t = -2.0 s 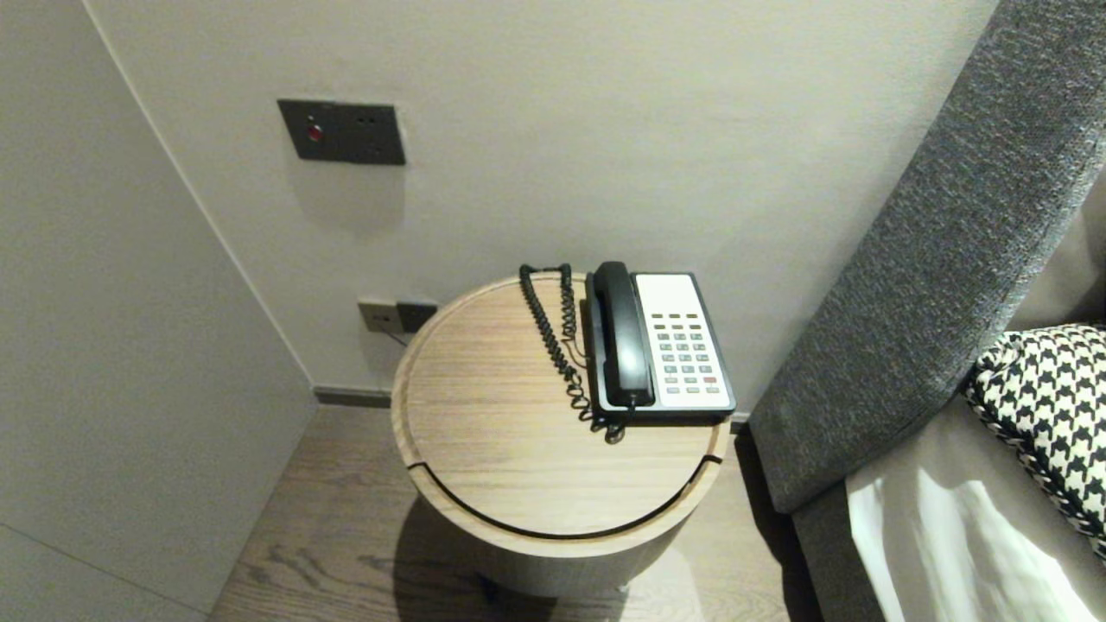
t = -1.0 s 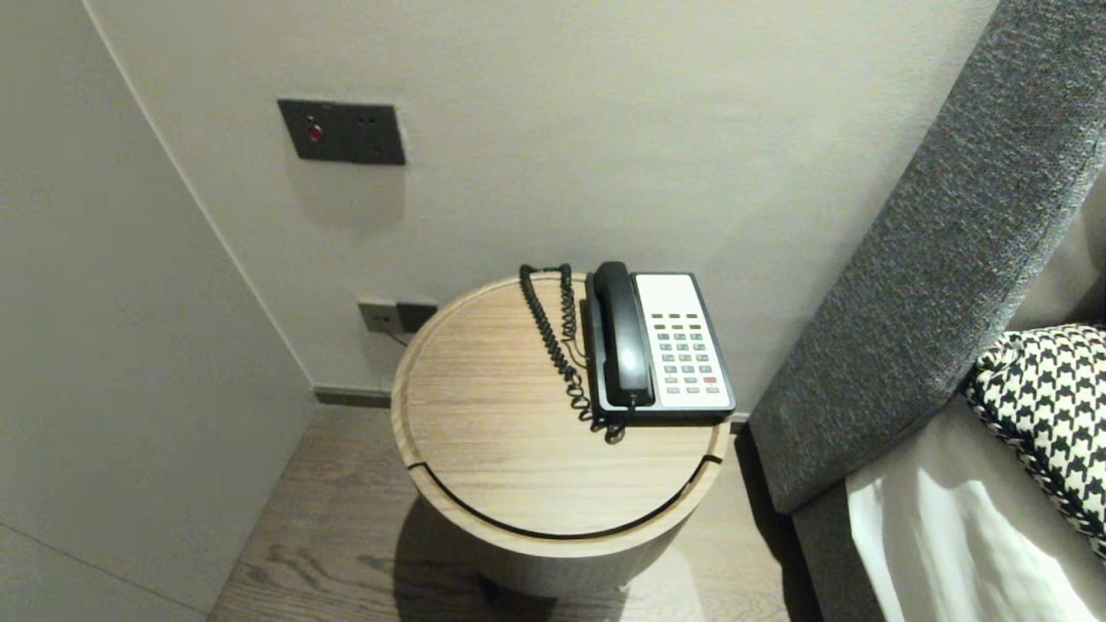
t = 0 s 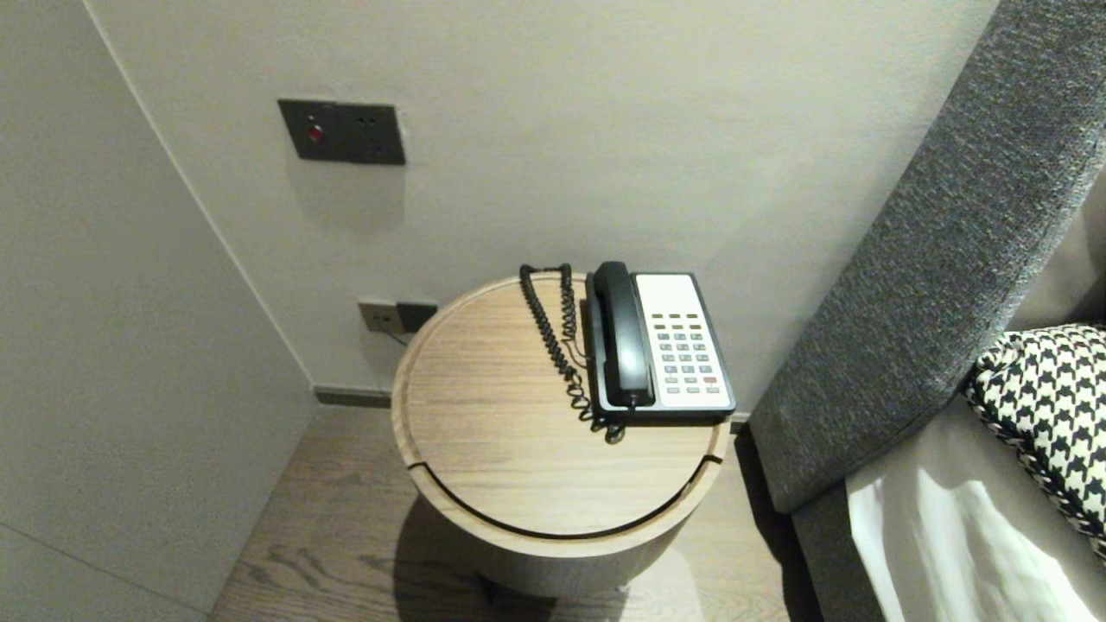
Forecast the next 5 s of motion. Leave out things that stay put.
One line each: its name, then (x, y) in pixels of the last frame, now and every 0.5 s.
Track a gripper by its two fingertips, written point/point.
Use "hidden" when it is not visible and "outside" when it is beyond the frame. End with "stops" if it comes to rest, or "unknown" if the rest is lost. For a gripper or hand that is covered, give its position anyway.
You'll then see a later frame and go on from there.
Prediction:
curved wooden drawer: (563, 505) (563, 505) (563, 505) (563, 505) (563, 505) (563, 505) (563, 505) (563, 505) (563, 510) (563, 529) (565, 554)
robot's right gripper: outside outside (1056, 443)/(1059, 442) (880, 424)/(882, 424) (795, 460)/(798, 460) (732, 486)/(735, 486) (702, 485)/(705, 484) (694, 485)/(696, 485) (687, 488)/(689, 488) (694, 509)/(696, 508) (708, 558)/(710, 557)

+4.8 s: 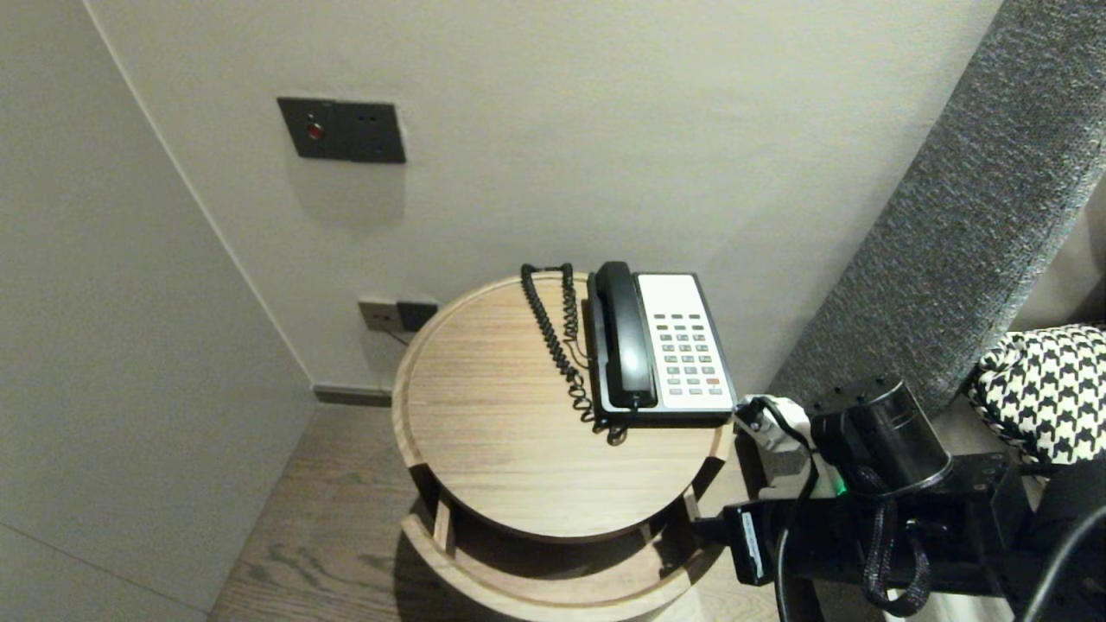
curved wooden drawer: (563, 541) (567, 573) (572, 591) stops
round white container: hidden (532, 564) (534, 601) (532, 619) stops
robot's right gripper: (700, 530)/(702, 529) (712, 591)/(714, 590) outside outside outside (724, 525)/(727, 525) (736, 536)/(740, 537) (710, 577)/(714, 576) outside outside outside

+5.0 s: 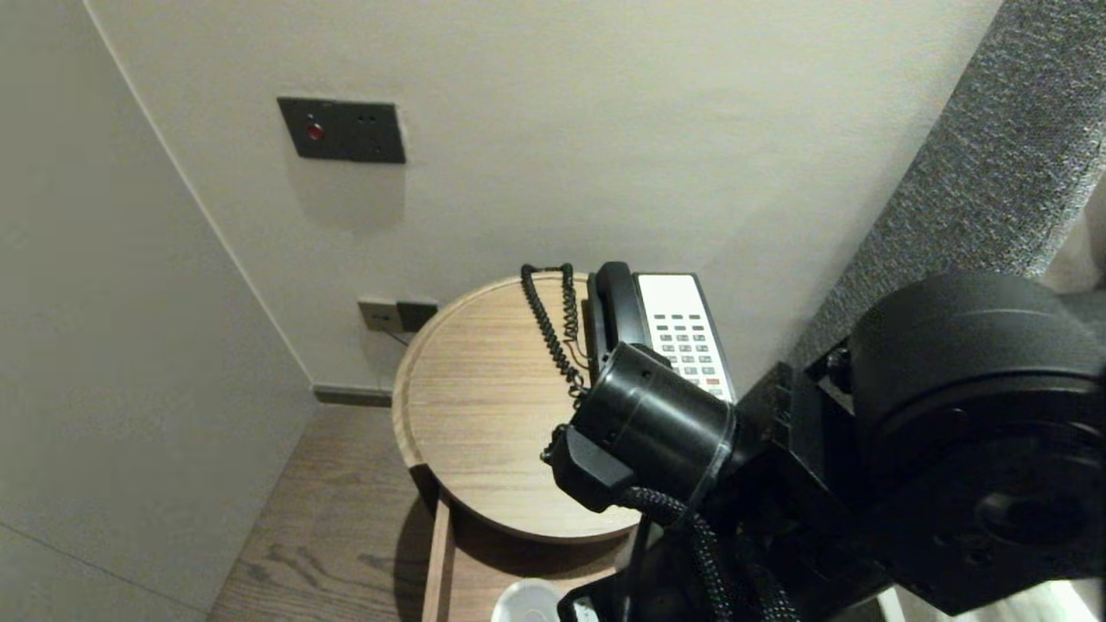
robot's right gripper: outside outside outside outside/(604, 617) outside/(595, 618) outside outside/(590, 620) outside/(588, 617) outside/(581, 603) stops

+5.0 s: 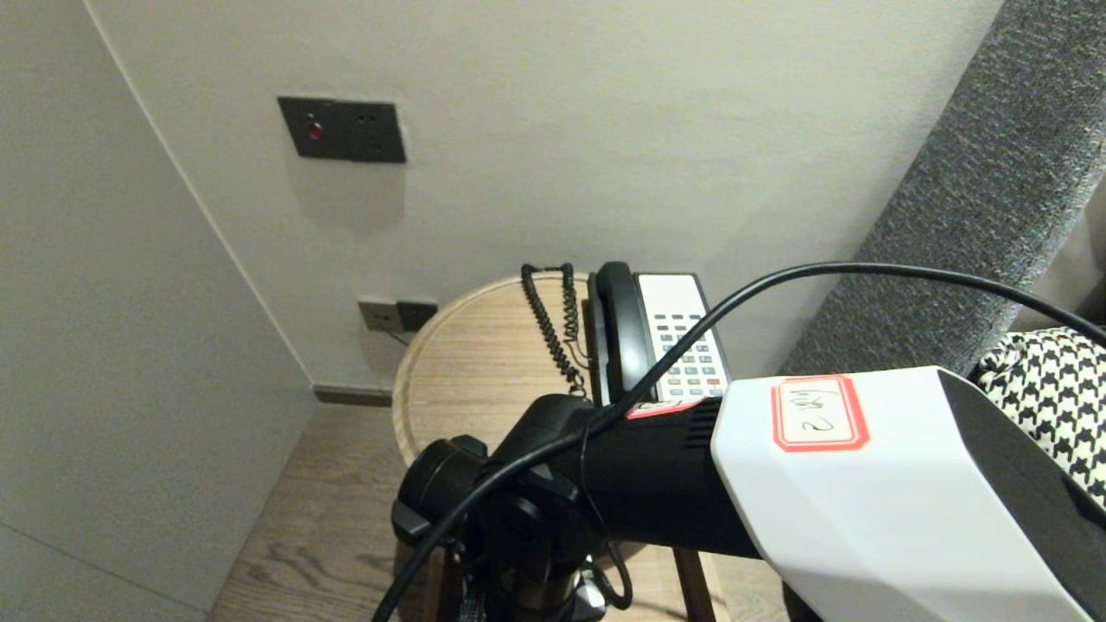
round white container: hidden hidden hidden hidden hidden hidden hidden hidden (646, 529) (619, 499) (588, 464)
robot's right gripper: outside/(581, 605) outside/(585, 608) outside/(582, 617) outside outside outside outside/(620, 620) outside (594, 549)/(683, 531) (593, 506)/(674, 472) (561, 500)/(628, 447)

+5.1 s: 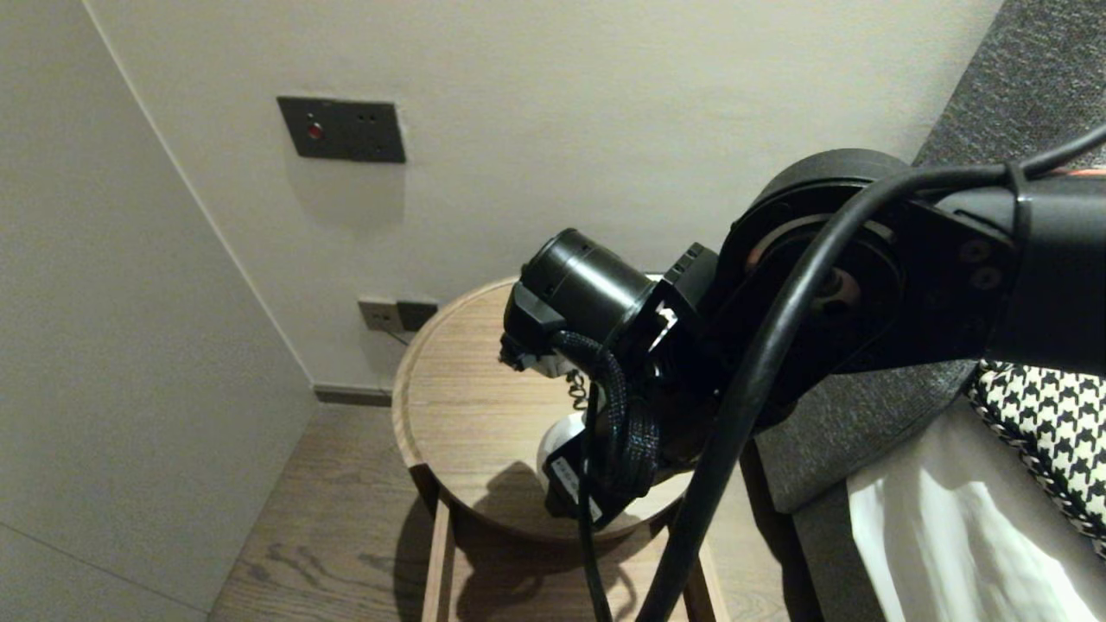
round white container: (584, 460) (574, 468) (560, 470) (545, 459) (583, 458) (602, 453) (603, 456) (607, 472) (612, 483) stops
robot's right gripper: (560, 502)/(624, 445) (569, 516)/(607, 437) (557, 511)/(588, 432) (540, 499)/(573, 424) (582, 516)/(609, 434) (591, 500)/(632, 430) (592, 494)/(637, 433) (602, 523)/(640, 456) (605, 525)/(638, 456) (622, 535)/(648, 461) (602, 515)/(631, 444)

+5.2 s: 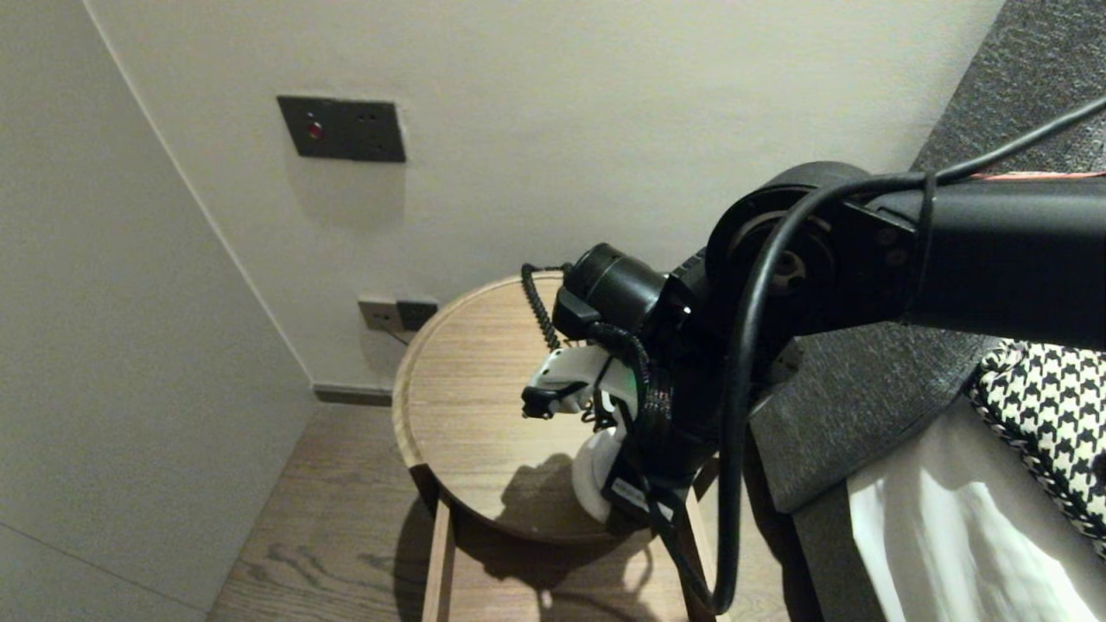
round white container: (617, 475) (641, 494) (605, 496) (588, 490) (570, 484) stops
robot's right gripper: (617, 523)/(645, 448) (644, 544)/(669, 464) (597, 539)/(627, 465) (575, 536)/(608, 463) (565, 539)/(600, 463) (562, 545)/(605, 454) (570, 534)/(620, 437) (631, 545)/(687, 453) (805, 572)/(811, 560) outside outside

